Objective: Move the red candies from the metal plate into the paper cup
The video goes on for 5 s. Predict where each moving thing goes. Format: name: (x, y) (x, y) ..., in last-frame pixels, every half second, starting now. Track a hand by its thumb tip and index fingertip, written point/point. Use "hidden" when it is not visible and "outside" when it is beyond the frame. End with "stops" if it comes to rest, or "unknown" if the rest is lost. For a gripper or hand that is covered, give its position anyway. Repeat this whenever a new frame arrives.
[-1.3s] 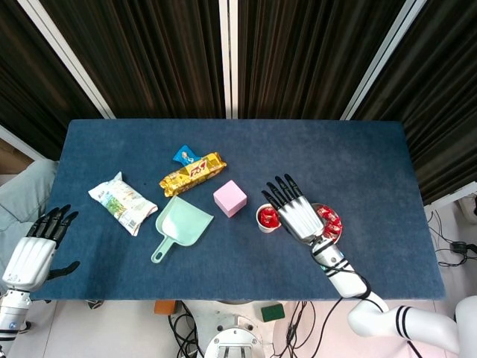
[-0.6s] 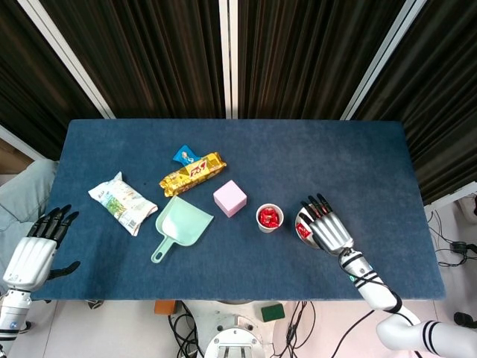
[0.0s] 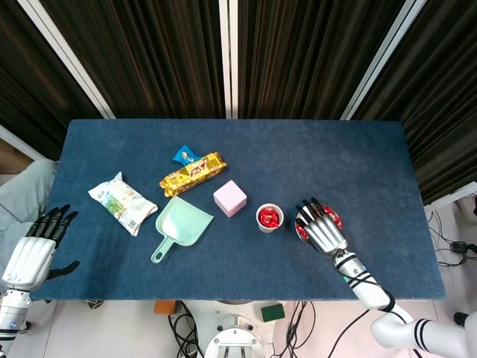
red wrapped candy: (303, 230) (304, 230) (306, 229) (287, 222) (268, 217) stops
right robot hand: (304, 233)/(296, 219) (306, 233)/(299, 220) (307, 230)/(301, 219) (289, 223)/(281, 210) (271, 219)/(262, 205) (271, 216)/(260, 200) (306, 217)/(296, 198) (331, 223)/(325, 206) (333, 227)/(329, 213) stops

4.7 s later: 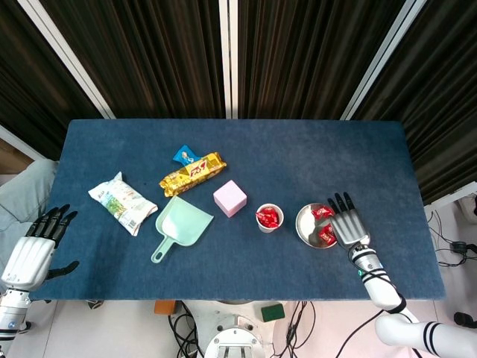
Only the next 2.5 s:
red wrapped candy: (330, 228) (328, 222) (287, 215) (269, 211) stops
right robot hand: (332, 230)/(329, 216) (332, 225)/(327, 211) (291, 217)/(285, 203) (273, 214)/(267, 200) (273, 214)/(265, 199) (278, 209)/(265, 189)

